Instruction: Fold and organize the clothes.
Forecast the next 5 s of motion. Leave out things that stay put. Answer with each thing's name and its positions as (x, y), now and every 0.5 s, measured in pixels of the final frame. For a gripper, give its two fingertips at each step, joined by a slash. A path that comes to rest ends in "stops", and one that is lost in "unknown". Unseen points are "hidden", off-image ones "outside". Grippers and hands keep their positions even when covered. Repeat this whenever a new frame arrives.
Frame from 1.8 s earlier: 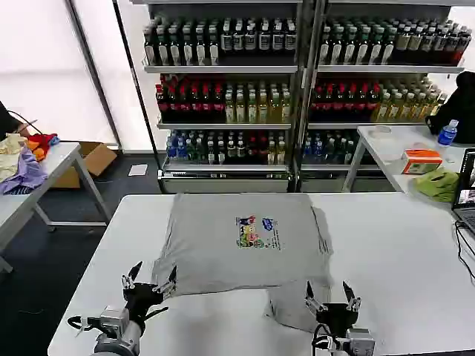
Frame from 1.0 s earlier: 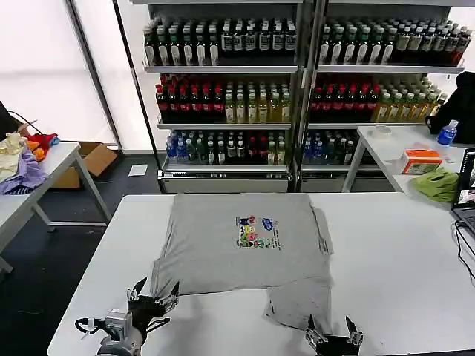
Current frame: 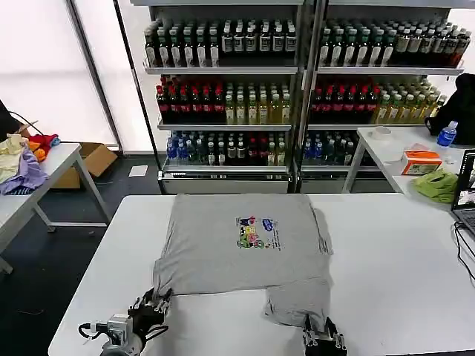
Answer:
gray printed shirt: (248, 246) (247, 245) (246, 236) (246, 227) (245, 224) stops
robot's left gripper: (166, 293)/(166, 293) (166, 287)/(167, 287) (165, 253)/(165, 253) (169, 231)/(169, 231) (173, 223)/(173, 223) (176, 223)/(176, 223) (160, 222)/(183, 221) (153, 226)/(177, 225) (153, 235)/(177, 234) (153, 240)/(177, 240) (166, 248)/(167, 248)
robot's right gripper: (315, 323)/(315, 323) (315, 307)/(315, 307) (328, 259)/(328, 259) (321, 232)/(321, 232) (313, 221)/(313, 221) (307, 207)/(307, 207) (294, 203)/(317, 204) (305, 208)/(329, 211) (315, 232)/(340, 234) (313, 243)/(332, 245) (324, 255)/(324, 255)

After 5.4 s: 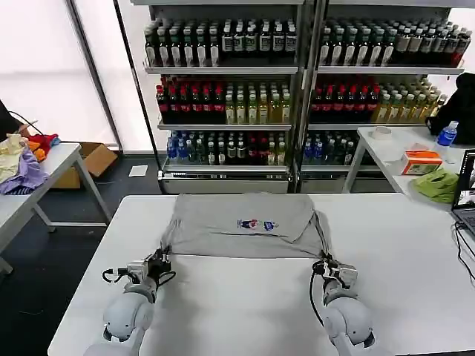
gray printed shirt: (245, 225) (245, 228) (247, 246) (249, 263) (248, 266) (247, 270) stops
robot's left gripper: (168, 252)/(168, 252) (166, 251)/(166, 251) (160, 265)/(160, 265) (157, 286)/(157, 286) (140, 292)/(171, 295) (142, 262)/(173, 266) (156, 225)/(183, 229) (165, 215)/(188, 220) (166, 217)/(188, 221) (164, 223)/(185, 225) (175, 228)/(175, 229)
robot's right gripper: (323, 258)/(323, 258) (325, 256)/(325, 256) (334, 272)/(334, 272) (342, 298)/(342, 298) (328, 304)/(360, 305) (339, 253)/(372, 256) (323, 205)/(351, 204) (306, 189)/(329, 187) (297, 195)/(318, 194) (289, 205)/(310, 203) (296, 208)/(296, 208)

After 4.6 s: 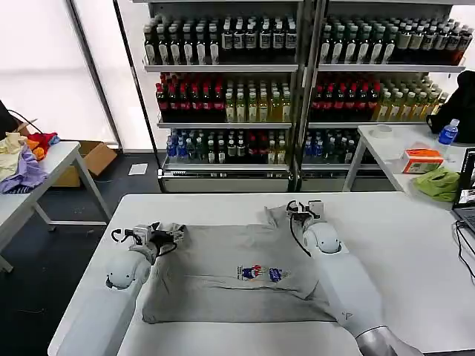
gray printed shirt: (247, 271) (247, 271) (246, 271) (245, 271) (244, 269) (244, 273) (244, 279) (246, 286) stops
robot's left gripper: (164, 223)/(185, 226) (176, 230)/(176, 230) (179, 233)/(179, 233) (177, 223)/(177, 223) (173, 216)/(173, 216) (171, 226)/(171, 226) (168, 242)/(168, 242) (170, 256)/(170, 256) (168, 260)/(168, 260) (153, 254)/(178, 260) (144, 254)/(170, 257)
robot's right gripper: (289, 206)/(309, 204) (296, 210)/(296, 210) (297, 214)/(297, 214) (300, 203)/(300, 203) (303, 193)/(303, 193) (314, 214)/(314, 214) (321, 240)/(321, 240) (322, 265)/(322, 265) (323, 274)/(323, 274) (313, 277)/(340, 276) (332, 249)/(363, 250)

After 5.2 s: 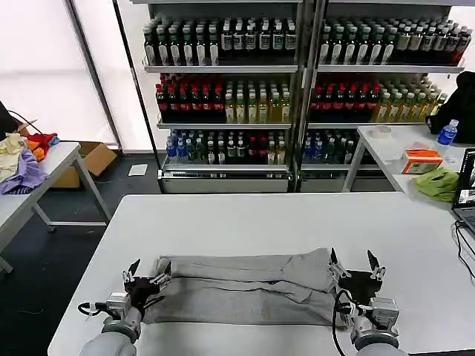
gray printed shirt: (246, 289) (246, 289) (234, 287) (204, 283) (141, 274) (146, 273) (156, 273) (161, 274) stops
robot's left gripper: (146, 261)/(172, 262) (165, 272)/(166, 272) (169, 276)/(169, 276) (132, 265)/(132, 265) (42, 241)/(42, 241) (96, 245)/(96, 245) (152, 249)/(152, 249) (179, 250)/(179, 250) (193, 249)/(193, 249) (191, 251)/(215, 255) (194, 240)/(216, 237)
robot's right gripper: (335, 244)/(366, 245) (337, 240)/(369, 242) (340, 235)/(373, 237) (337, 231)/(369, 233) (333, 228)/(365, 230) (337, 231)/(369, 233) (340, 238)/(373, 241) (339, 245)/(373, 248) (339, 248)/(372, 251) (337, 247)/(370, 250) (331, 244)/(363, 246)

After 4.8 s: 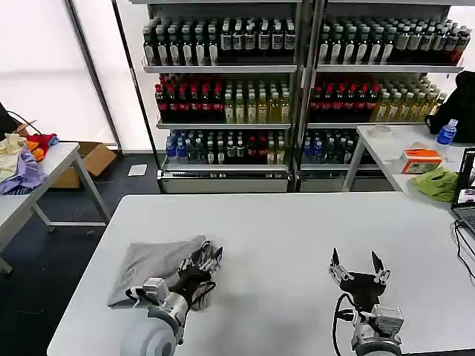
gray printed shirt: (165, 274) (165, 274) (165, 274) (165, 274) (165, 274) (167, 274) (163, 273) (98, 263) (96, 257) (130, 259) (169, 263)
robot's left gripper: (202, 248)/(225, 247) (163, 238)/(187, 235) (137, 248)/(163, 246) (123, 257)/(148, 255) (130, 264)/(141, 262) (140, 268)/(140, 268) (138, 262)/(138, 262) (62, 244)/(62, 244) (86, 230)/(87, 230) (180, 242)/(180, 242) (208, 247)/(208, 247)
robot's right gripper: (335, 245)/(367, 248) (326, 241)/(357, 242) (327, 238)/(358, 238) (327, 239)/(357, 240) (324, 239)/(355, 240) (325, 237)/(356, 238) (326, 237)/(357, 237) (322, 234)/(352, 235) (328, 236)/(358, 237) (335, 242)/(366, 244) (331, 245)/(362, 247)

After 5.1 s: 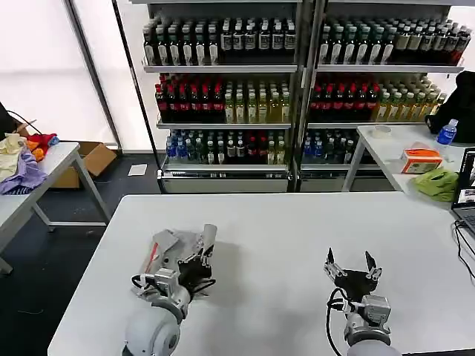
gray printed shirt: (177, 263) (207, 266) (206, 266) (206, 266) (206, 266) (207, 265) (216, 264) (249, 262) (263, 260) stops
robot's left gripper: (201, 244)/(225, 247) (213, 233)/(237, 232) (174, 228)/(198, 226) (150, 234)/(175, 231) (143, 240)/(169, 237) (141, 242)/(167, 239) (142, 244)/(168, 240) (147, 243)/(173, 240) (146, 245)/(172, 242) (141, 242)/(168, 239) (134, 231)/(162, 229)
robot's right gripper: (331, 246)/(362, 248) (321, 249)/(350, 251) (285, 244)/(310, 246) (252, 258)/(276, 260) (246, 261)/(257, 262) (246, 263)/(246, 263) (254, 265)/(254, 265) (290, 251)/(290, 251) (300, 248)/(324, 246) (313, 233)/(340, 228) (358, 217)/(390, 216)

